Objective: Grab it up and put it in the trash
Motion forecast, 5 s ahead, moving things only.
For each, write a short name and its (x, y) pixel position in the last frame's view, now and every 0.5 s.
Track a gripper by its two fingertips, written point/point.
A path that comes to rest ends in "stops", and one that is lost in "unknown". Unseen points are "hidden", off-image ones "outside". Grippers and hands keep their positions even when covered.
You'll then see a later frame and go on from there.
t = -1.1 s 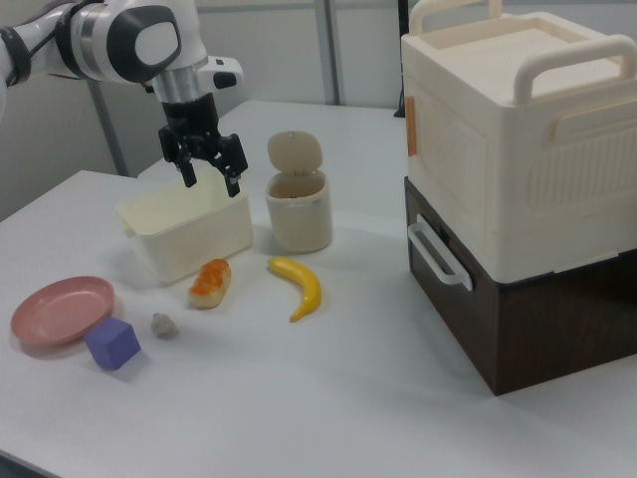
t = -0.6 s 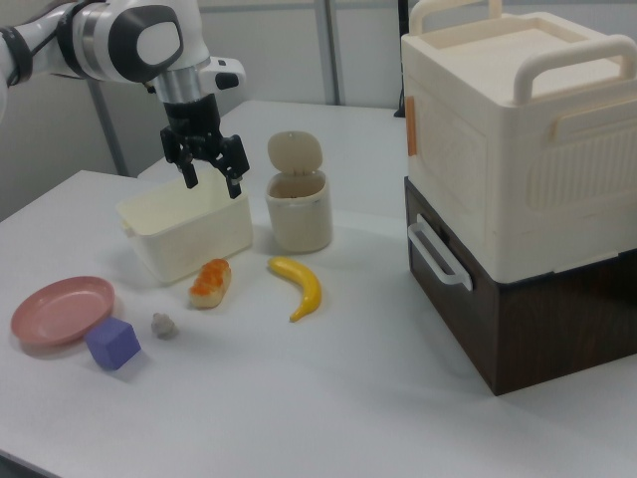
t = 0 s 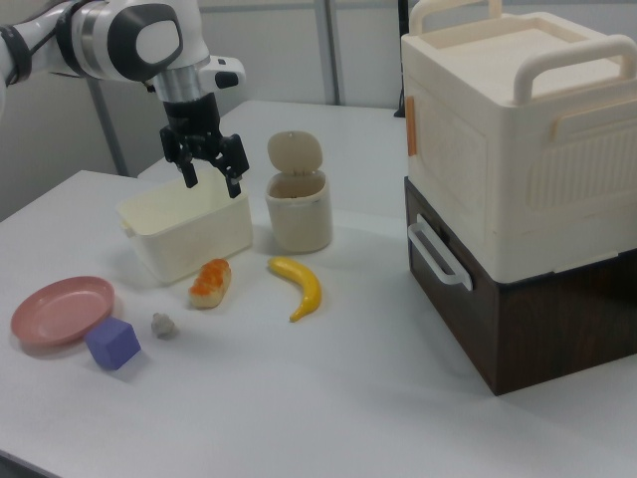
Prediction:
crumpled paper ball: (163, 325) (163, 325) (163, 325) (163, 325) (163, 325) (165, 304) (168, 271) (179, 235) (224, 192) (263, 171) (290, 192)
gripper: (235, 196)/(195, 187) (223, 211)/(183, 203) (205, 250)/(164, 243) (189, 301)/(149, 295) (178, 317)/(144, 312) (175, 326)/(147, 322) (171, 322)/(161, 320) (184, 235)/(175, 234) (234, 180)/(224, 178) (274, 163)/(264, 161) (290, 165)/(275, 160)

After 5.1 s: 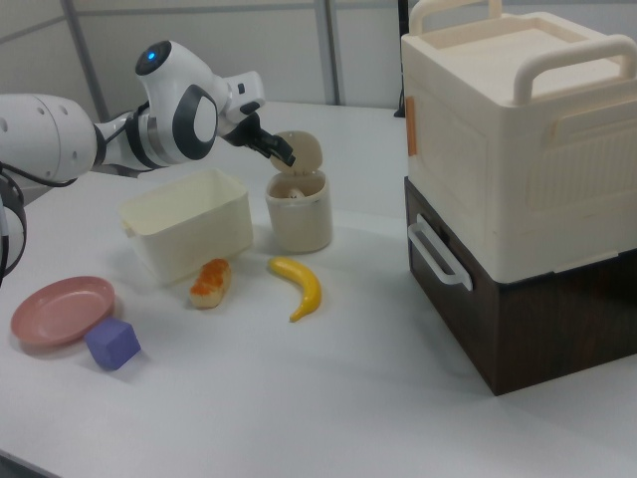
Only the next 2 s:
gripper: (292, 163)/(272, 156) (292, 144)/(261, 132) (247, 184)/(216, 173) (208, 192)/(171, 183) (211, 194)/(173, 185)

